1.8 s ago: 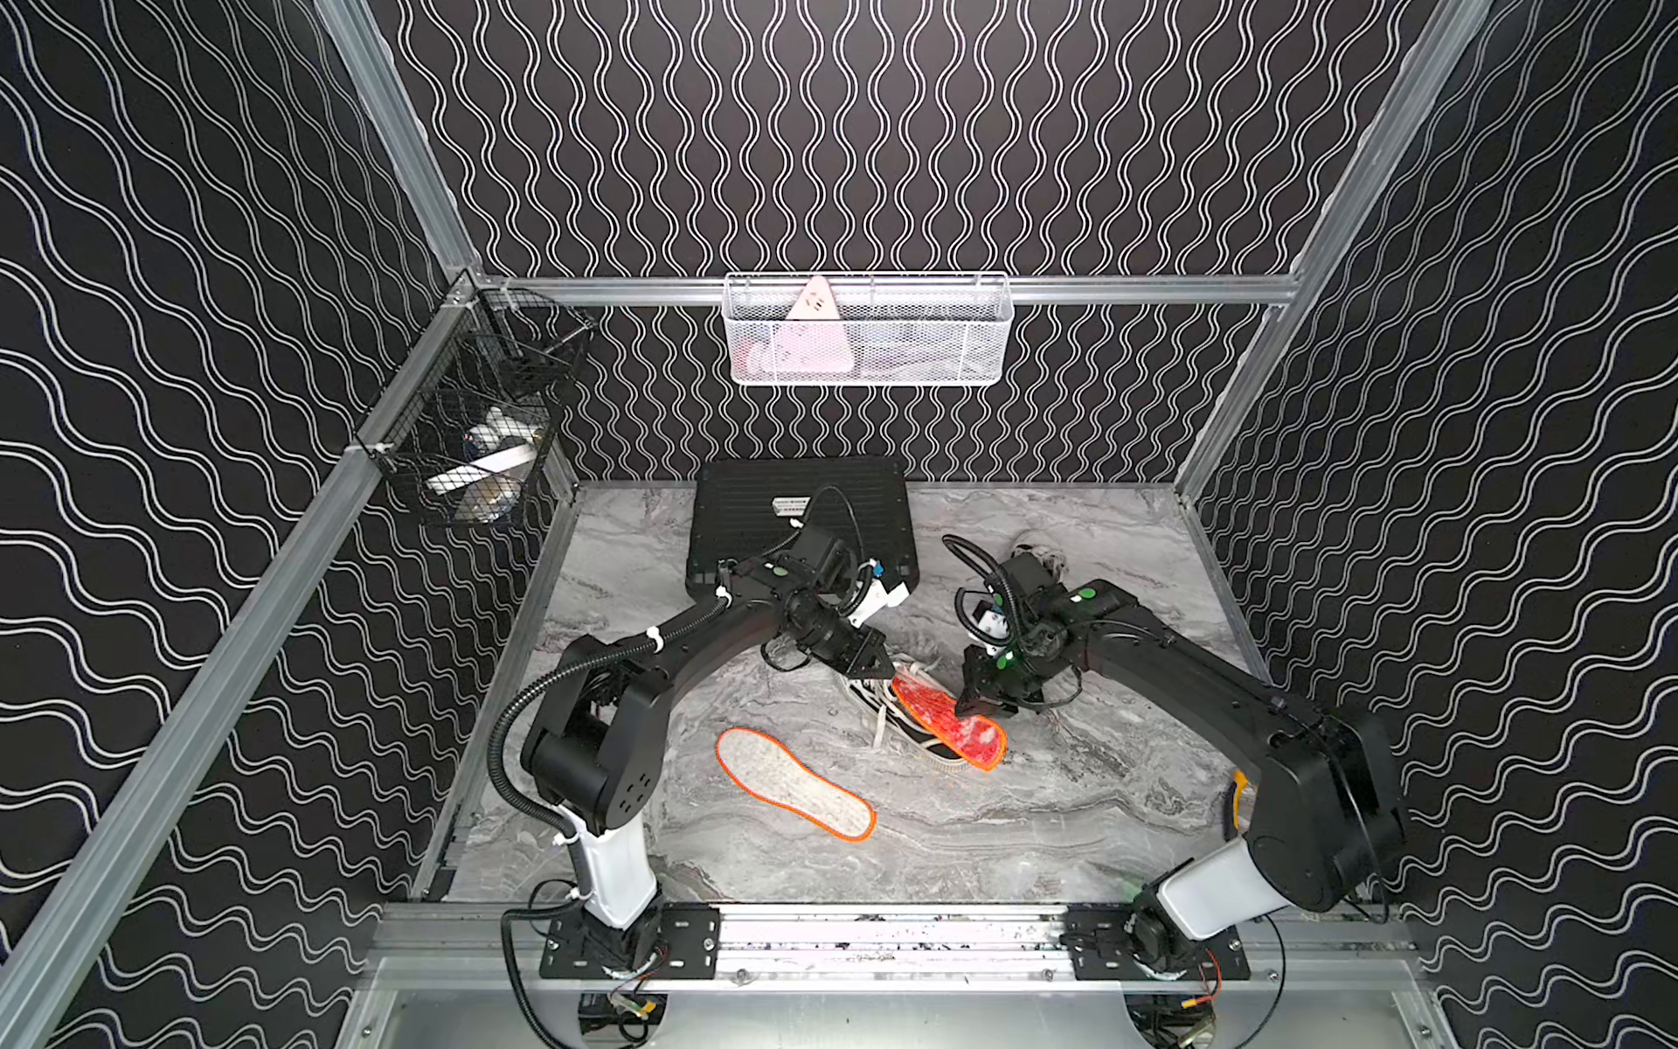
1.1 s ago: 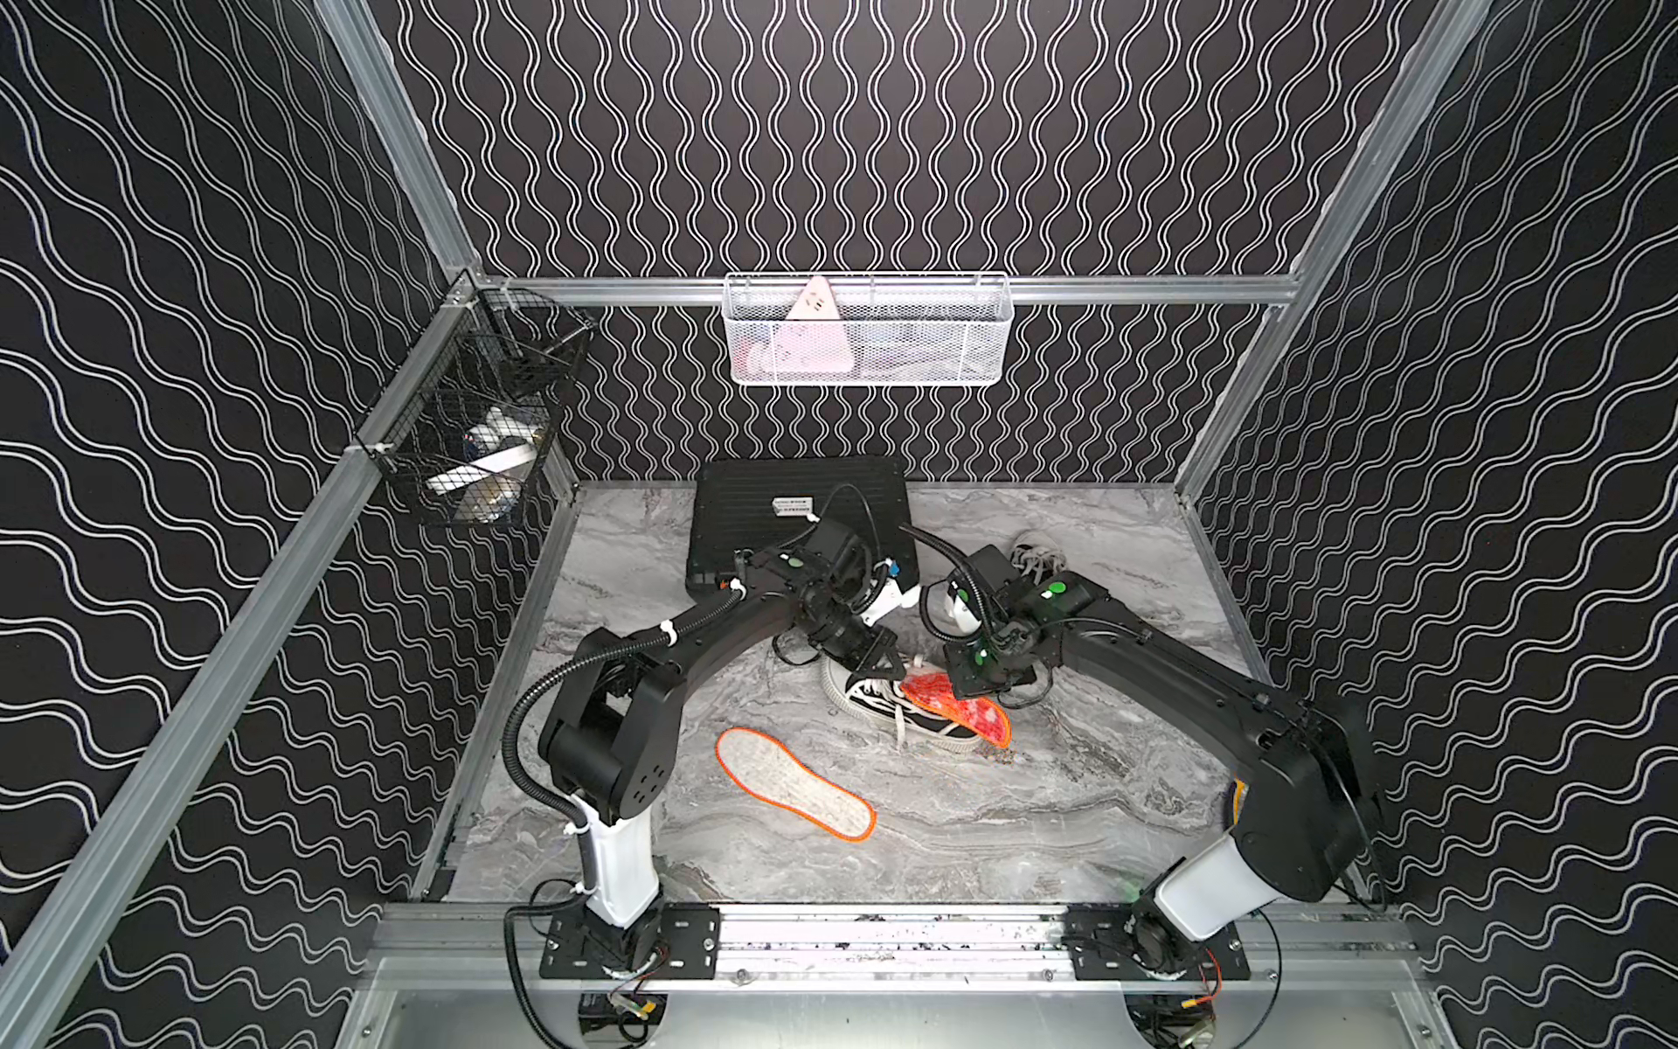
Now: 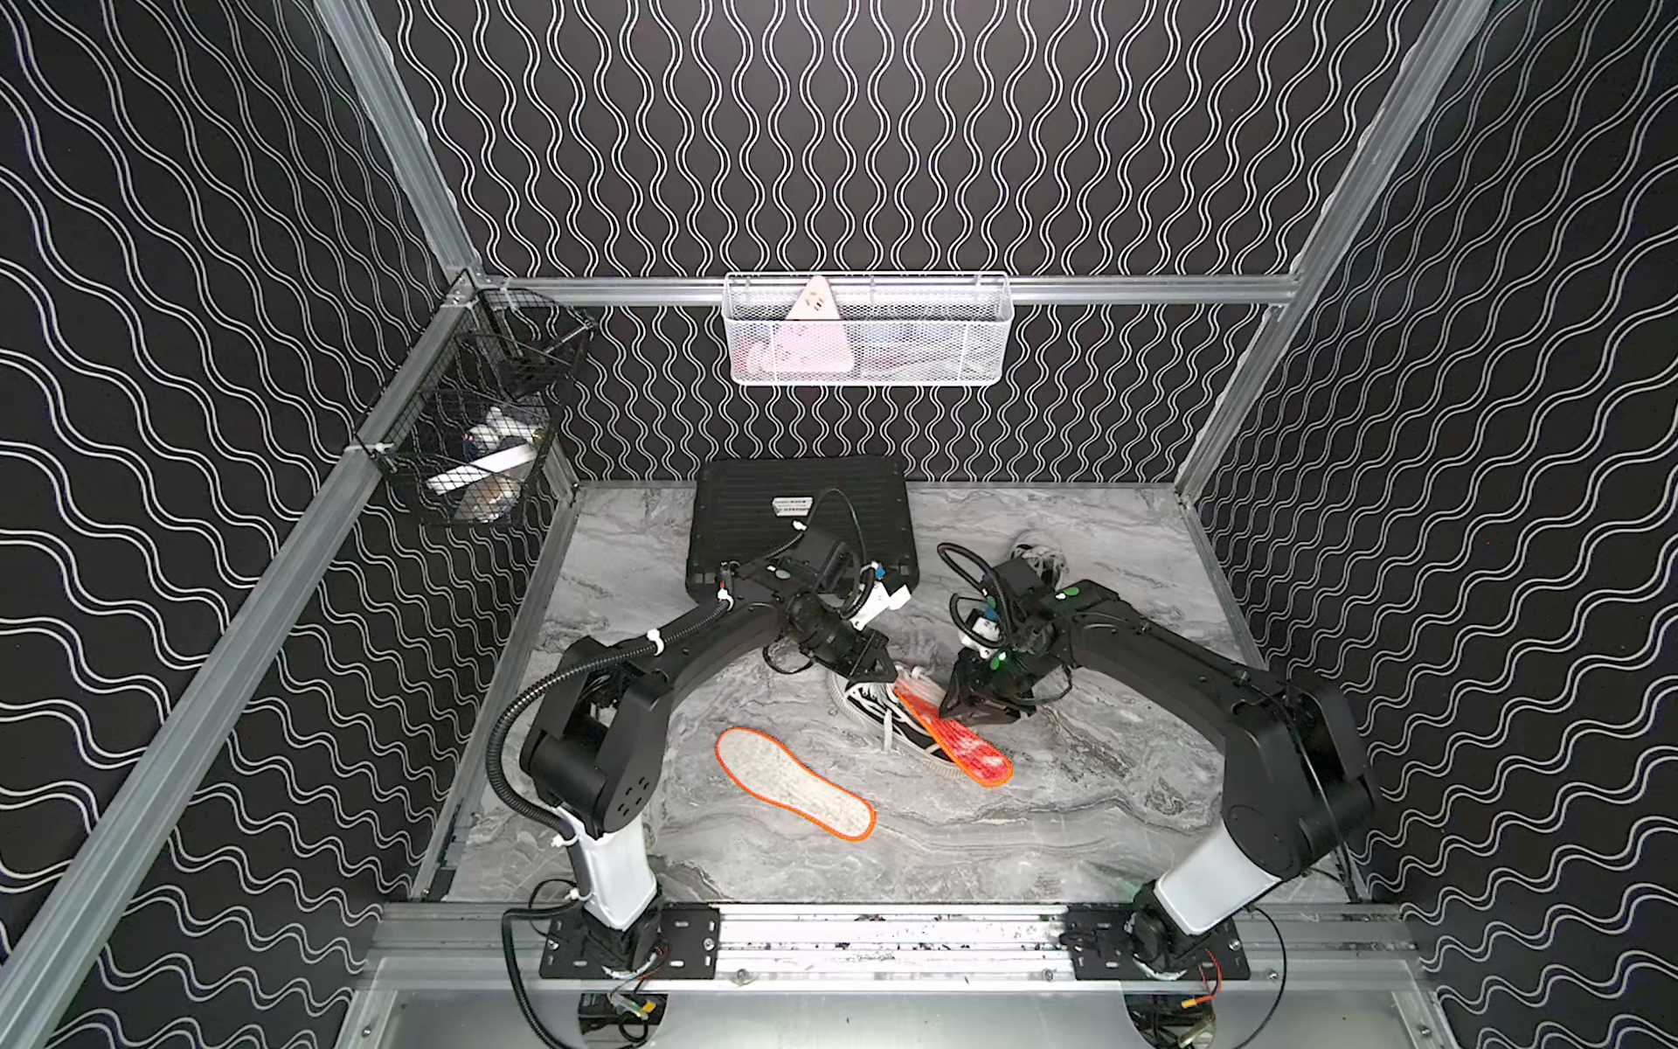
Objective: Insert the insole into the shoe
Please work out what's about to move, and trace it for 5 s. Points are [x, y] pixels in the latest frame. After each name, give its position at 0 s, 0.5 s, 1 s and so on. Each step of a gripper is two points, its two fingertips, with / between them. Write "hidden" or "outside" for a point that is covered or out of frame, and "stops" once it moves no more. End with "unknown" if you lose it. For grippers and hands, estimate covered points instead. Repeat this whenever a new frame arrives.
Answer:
robot's right gripper: [941, 714]/[961, 721] [918, 695]/[948, 702] [908, 717]/[927, 709] [906, 708]/[912, 705] [905, 706]/[909, 704] [925, 681]/[957, 680] [962, 729]/[996, 746] [943, 737]/[952, 744] [939, 739]/[941, 740] [963, 730]/[964, 730] [949, 716]/[951, 716]

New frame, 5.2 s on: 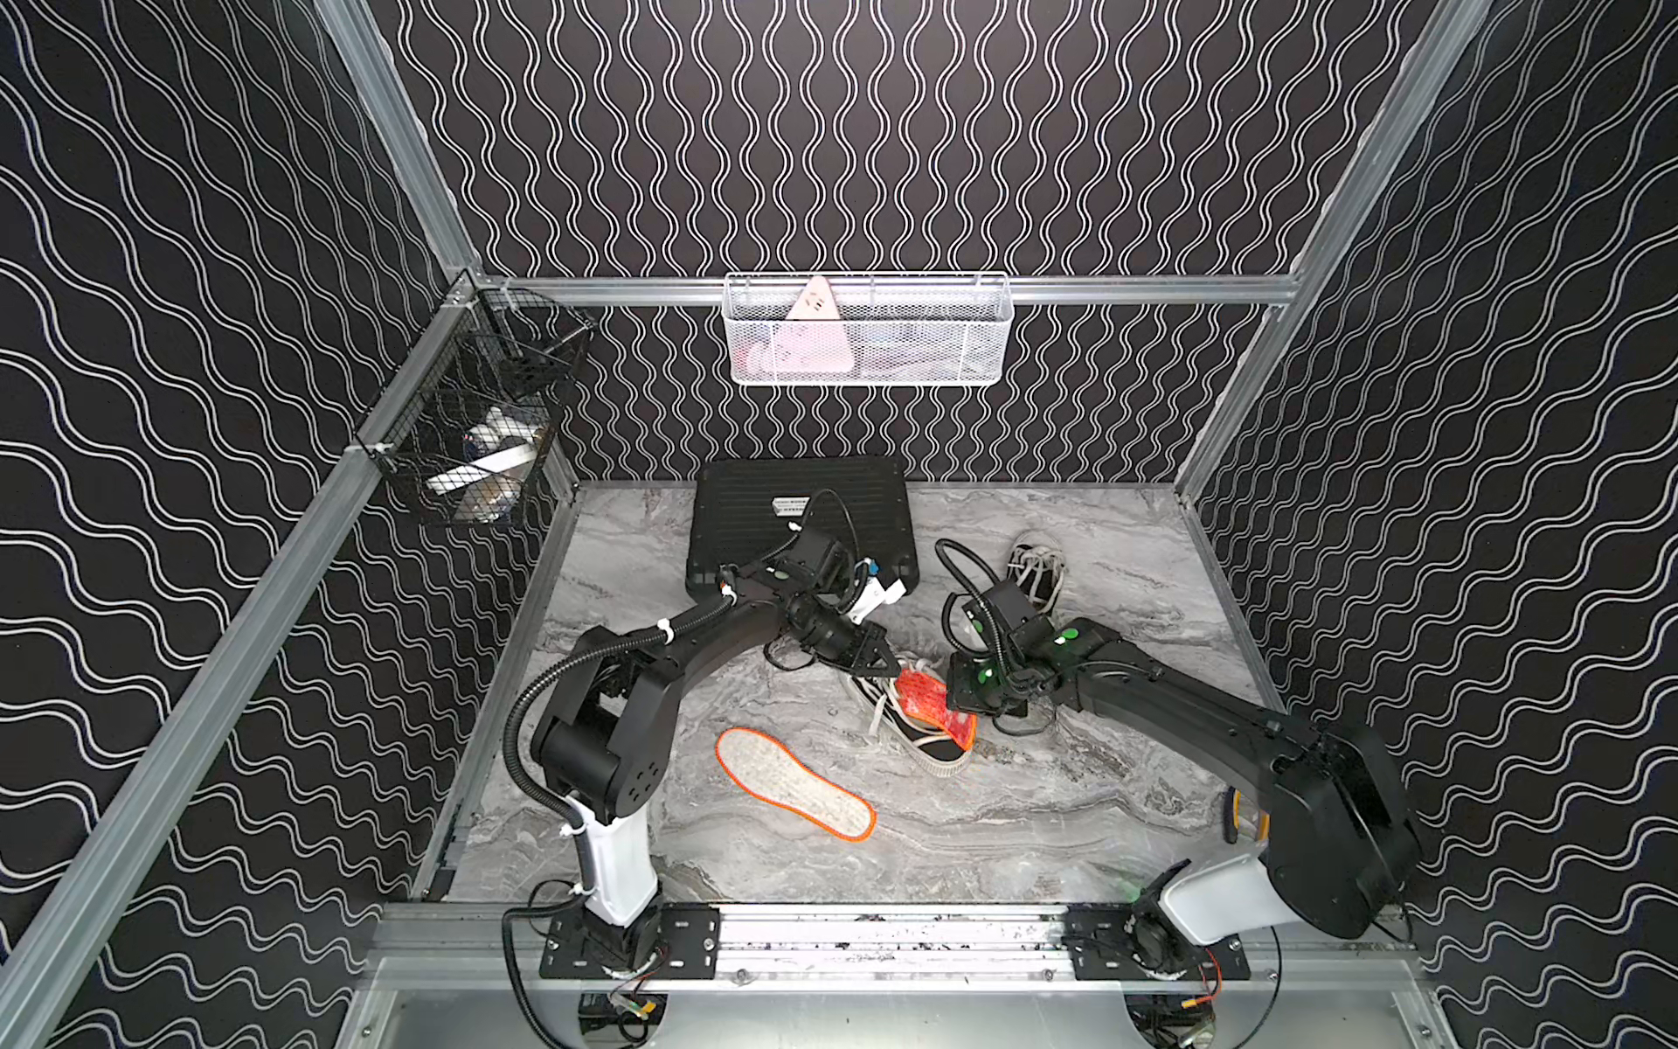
red-orange insole: [928, 708] [919, 699] [910, 694] [904, 687] [907, 678] stops
robot's right gripper: [950, 699]/[951, 699] [930, 693]/[932, 695] [913, 687]/[915, 688] [902, 672]/[906, 674] [899, 661]/[907, 665] [936, 666]/[944, 669] [914, 661]/[916, 662] [932, 673]/[937, 674] [930, 651]/[960, 653] [946, 657]/[978, 658] [948, 658]/[982, 658]

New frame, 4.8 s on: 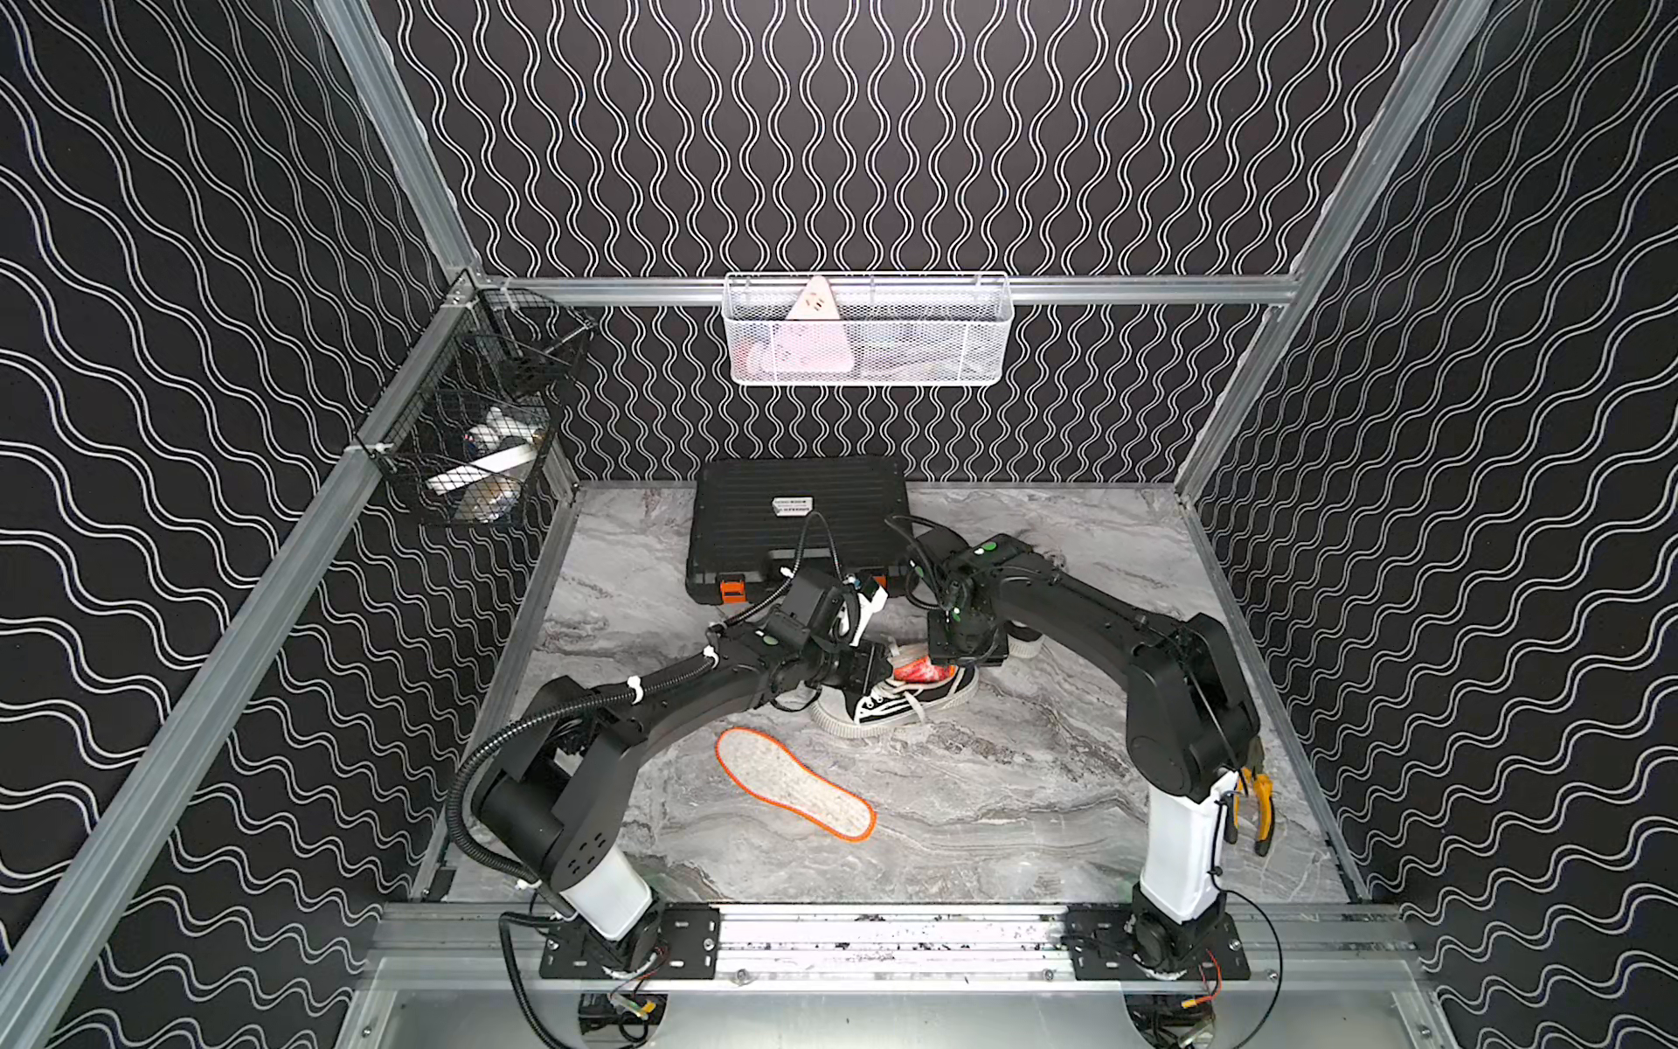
robot's right gripper: [946, 661]/[977, 661] [947, 644]/[982, 644] [949, 663]/[983, 660] [946, 654]/[977, 651] [945, 639]/[979, 636] [949, 640]/[980, 637] [950, 632]/[968, 629] [950, 627]/[981, 623] [964, 636]/[973, 633] [944, 666]/[970, 665] [937, 671]/[969, 670]

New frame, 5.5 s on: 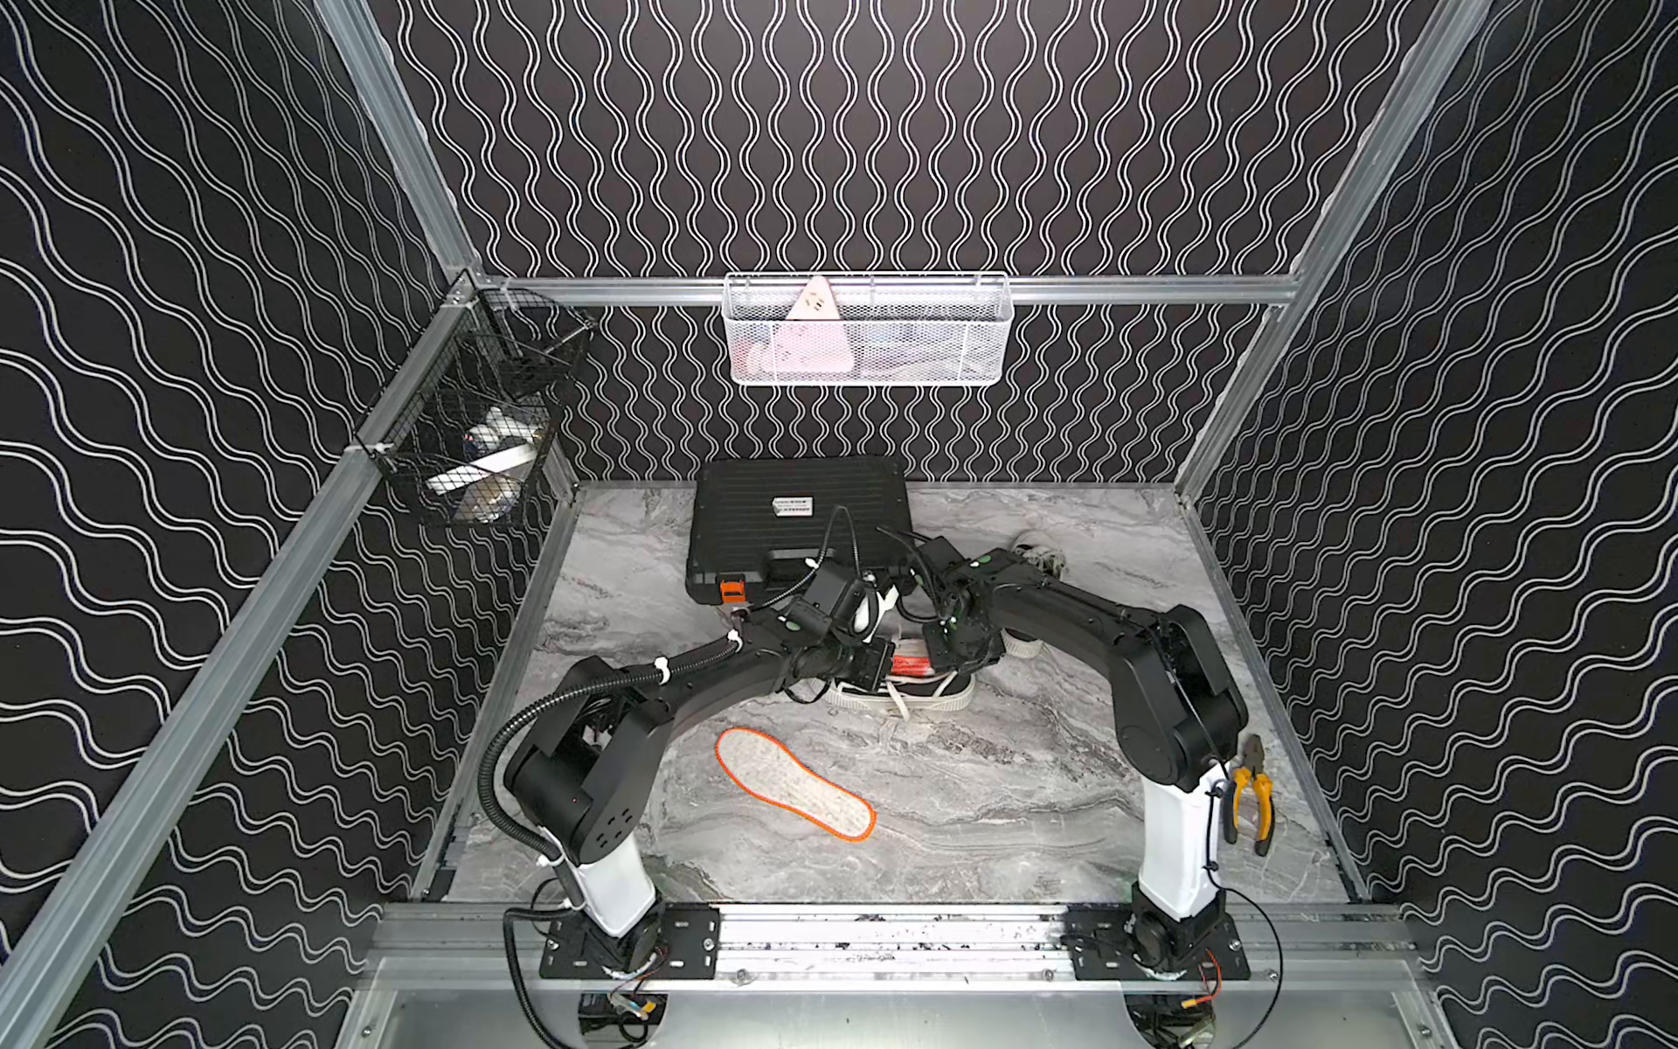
robot's left gripper: [889, 667]/[890, 667] [889, 658]/[890, 658] [884, 662]/[885, 663] [875, 626]/[896, 632] [809, 617]/[833, 617] [807, 620]/[829, 620] [804, 624]/[827, 624] [795, 631]/[818, 631] [794, 626]/[817, 626] [775, 636]/[800, 634] [762, 648]/[787, 643]
robot's right gripper: [944, 665]/[971, 660] [934, 677]/[957, 673] [912, 675]/[935, 672] [910, 678]/[921, 678] [894, 675]/[915, 678] [899, 667]/[909, 669] [905, 652]/[908, 653] [948, 671]/[953, 673] [935, 664]/[942, 665] [923, 629]/[951, 631] [900, 691]/[926, 687]

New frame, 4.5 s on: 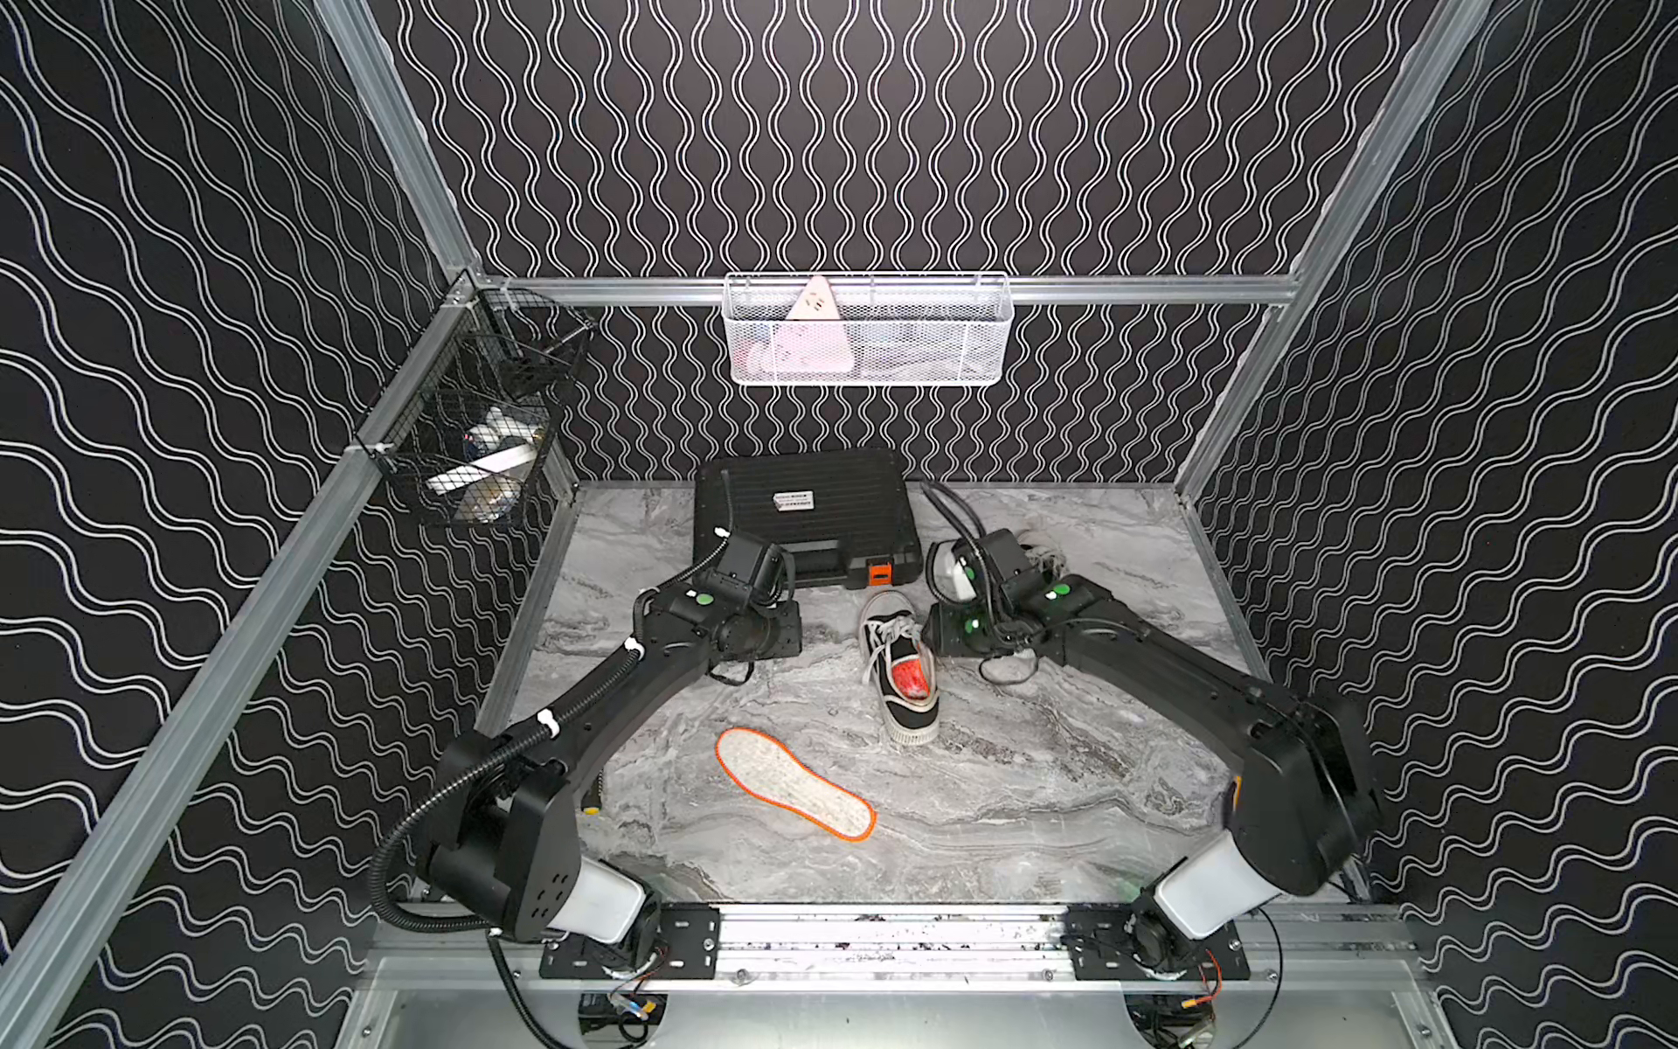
white and orange insole: [794, 784] [794, 784] [794, 784] [790, 776] [797, 771] [797, 768] [799, 758] [817, 752] [847, 713] [867, 690] [868, 686]
robot's left gripper: [773, 637]/[797, 635] [762, 649]/[787, 644] [747, 684]/[773, 677] [713, 719]/[738, 706] [711, 722]/[735, 707] [708, 722]/[732, 707] [704, 721]/[730, 706] [713, 724]/[739, 708] [736, 686]/[762, 669] [784, 648]/[804, 627] [788, 655]/[810, 637]
robot's right gripper: [920, 638]/[948, 639] [903, 692]/[929, 688] [825, 795]/[847, 780] [804, 798]/[829, 777] [806, 776]/[833, 754] [818, 776]/[843, 755] [820, 774]/[839, 760] [838, 774]/[839, 774] [870, 709]/[871, 708] [897, 668]/[899, 668] [892, 678]/[893, 678]

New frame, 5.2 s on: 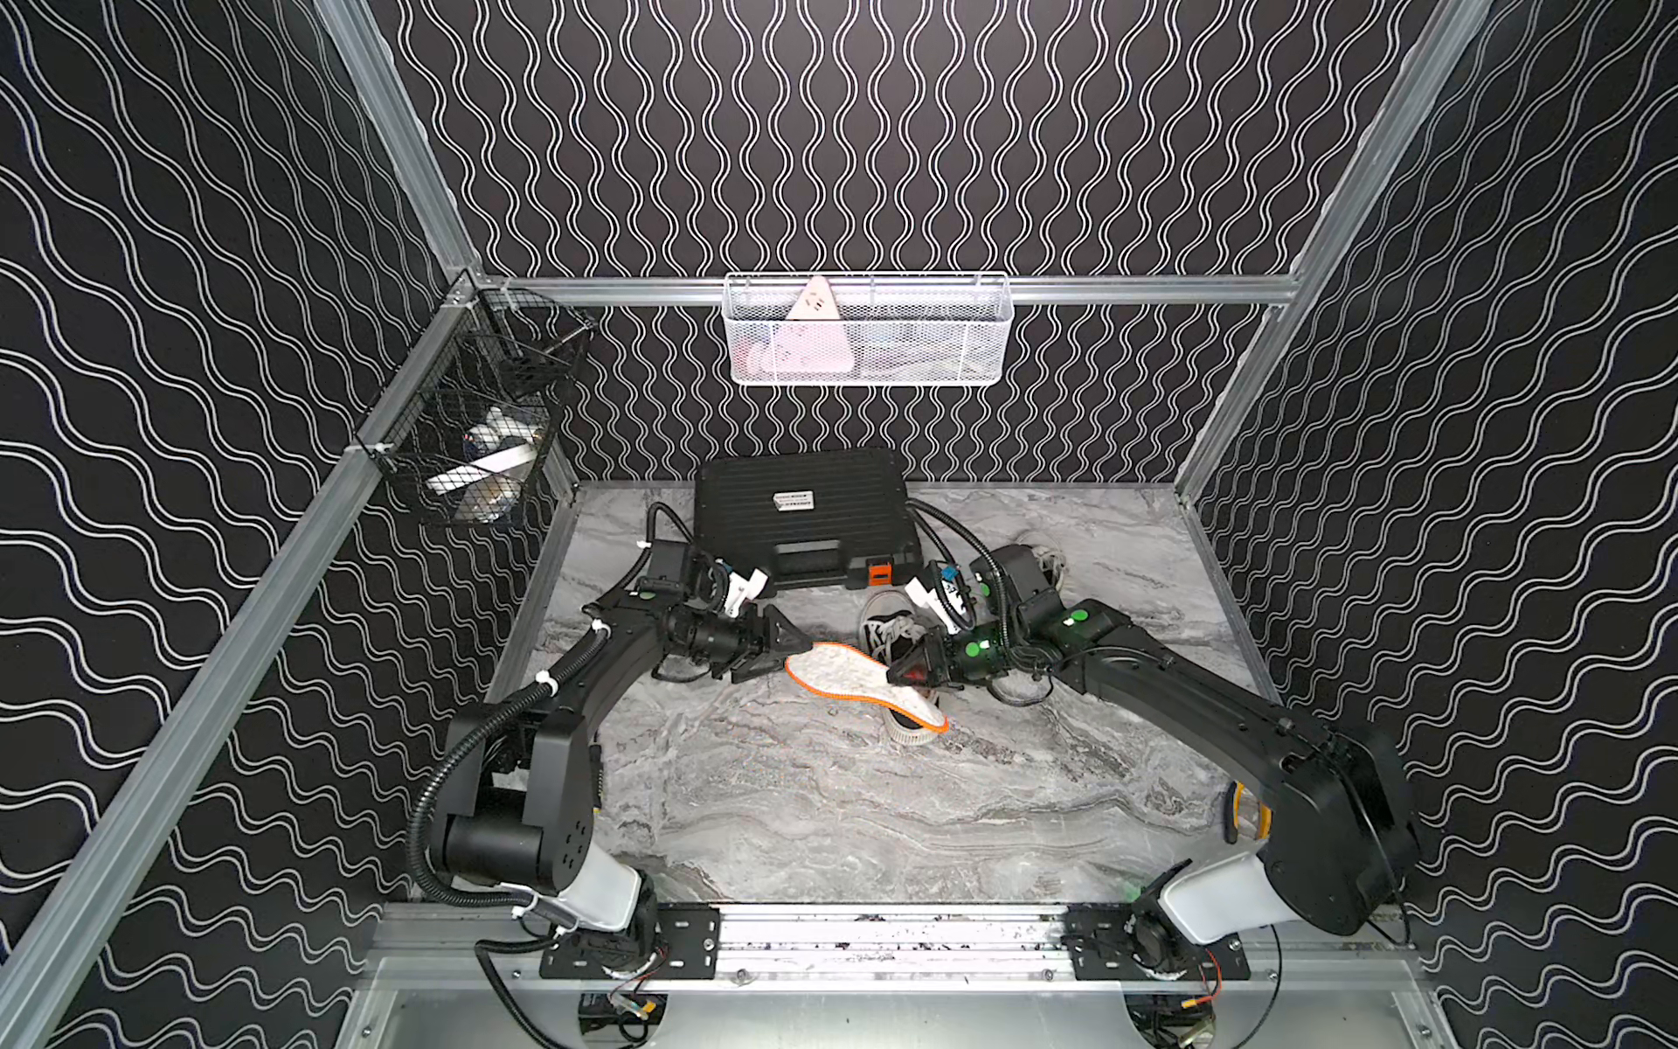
white and orange insole: [865, 684] [857, 677] [825, 681] [806, 695] [803, 702] [806, 700] [828, 703] [896, 712] [912, 718] [907, 702] [905, 684]
robot's left gripper: [789, 662]/[811, 645] [800, 650]/[804, 647] [787, 643]/[788, 642] [766, 652]/[767, 651] [764, 658]/[765, 656] [765, 651]/[766, 649] [760, 622]/[782, 605] [801, 607]/[819, 617] [844, 613]/[850, 631] [855, 641]/[857, 646] [873, 658]/[873, 659]
robot's right gripper: [889, 677]/[890, 677] [883, 677]/[883, 677] [863, 659]/[887, 653] [812, 704]/[840, 676] [783, 704]/[810, 676] [775, 672]/[780, 667] [803, 670]/[804, 670] [886, 663]/[886, 663] [894, 672]/[894, 671] [889, 660]/[890, 659] [963, 603]/[991, 603]

